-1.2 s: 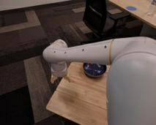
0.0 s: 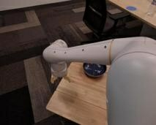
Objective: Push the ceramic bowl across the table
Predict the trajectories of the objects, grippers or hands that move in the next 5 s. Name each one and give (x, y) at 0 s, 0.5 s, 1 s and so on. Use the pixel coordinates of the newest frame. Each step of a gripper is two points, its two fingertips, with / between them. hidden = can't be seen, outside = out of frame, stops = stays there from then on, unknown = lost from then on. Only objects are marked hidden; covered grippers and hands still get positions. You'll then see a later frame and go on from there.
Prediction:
dark blue ceramic bowl: (95, 68) (95, 68) (95, 68) (95, 68) (95, 68) (95, 68) (95, 68) (95, 68) (95, 68) (95, 68) (95, 65)
robot's right gripper: (55, 82)/(70, 80) (55, 82)/(70, 80) (55, 82)/(70, 80) (55, 82)/(70, 80) (55, 82)/(70, 80) (58, 81)/(73, 80) (68, 79)/(82, 79) (70, 79)/(84, 79) (72, 78)/(86, 79) (77, 77)/(90, 79) (84, 75)/(96, 76)

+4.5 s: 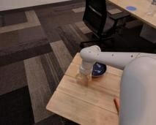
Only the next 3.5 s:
dark blue ceramic bowl: (95, 68) (95, 65) (95, 62) (95, 60) (96, 60) (96, 60) (95, 60) hidden
robot's right gripper: (77, 77)/(90, 79) (84, 75)/(96, 76) (91, 60)/(104, 59) (86, 62)/(98, 61) (85, 66)/(98, 67) (85, 69)/(98, 71) (88, 68)/(99, 69) (93, 59)/(105, 60)

